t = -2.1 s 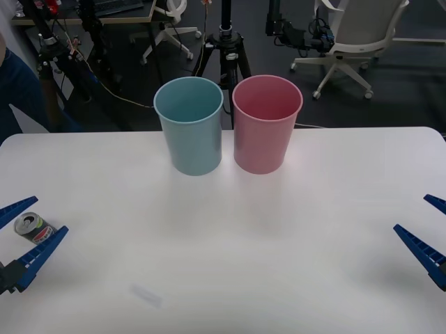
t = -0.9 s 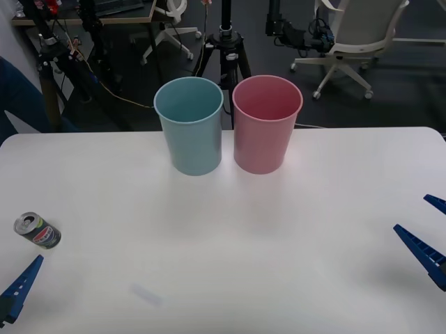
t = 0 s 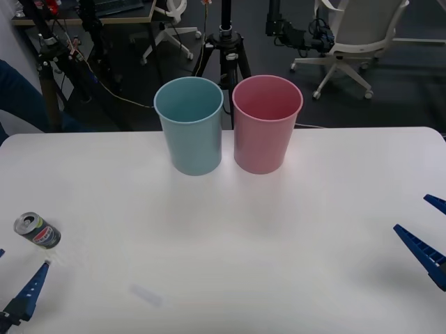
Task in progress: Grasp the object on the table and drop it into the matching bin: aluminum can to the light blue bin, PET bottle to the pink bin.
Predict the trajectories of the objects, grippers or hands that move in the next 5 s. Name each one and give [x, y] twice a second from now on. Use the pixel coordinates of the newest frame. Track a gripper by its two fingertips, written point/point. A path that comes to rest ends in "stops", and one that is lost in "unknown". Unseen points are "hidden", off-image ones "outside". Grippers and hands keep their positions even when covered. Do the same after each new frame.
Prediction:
aluminum Pepsi can: [38, 230] [38, 230] [38, 230] [38, 230] [39, 229] [41, 227] [41, 226] [36, 220] [43, 192] [53, 160] [84, 129]
left gripper: [3, 250]/[47, 262] [6, 239]/[50, 249] [10, 226]/[54, 234] [17, 219]/[61, 226] [23, 216]/[59, 220] [28, 214]/[54, 215] [30, 214]/[52, 214] [26, 207]/[49, 209] [33, 177]/[57, 181] [43, 143]/[68, 148] [74, 112]/[100, 118]

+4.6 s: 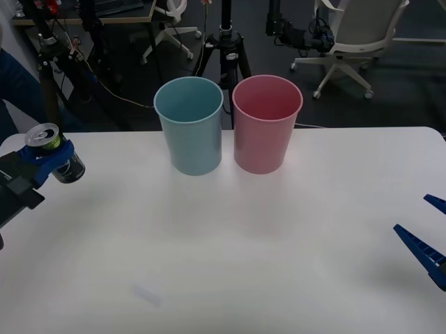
aluminum Pepsi can: [55, 153] [91, 122] [128, 92] [163, 63] [176, 63] [187, 63] hidden hidden hidden hidden hidden
left gripper: [45, 136]/[70, 142] [82, 106]/[107, 112] [118, 75]/[144, 82] [153, 47]/[179, 54] [167, 47]/[192, 55] [177, 47]/[203, 56] [177, 45]/[206, 57] [176, 43]/[208, 59] [165, 45]/[200, 64] [130, 60]/[164, 82] [86, 97]/[122, 123]

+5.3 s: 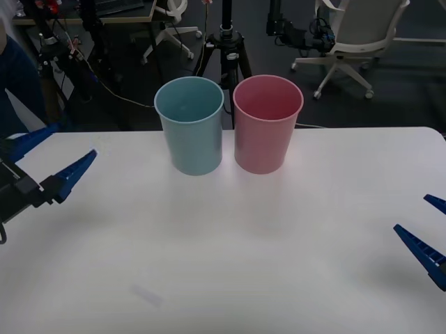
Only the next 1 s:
left gripper: [59, 126]/[95, 151] [37, 169]/[77, 191] [21, 194]/[63, 216]

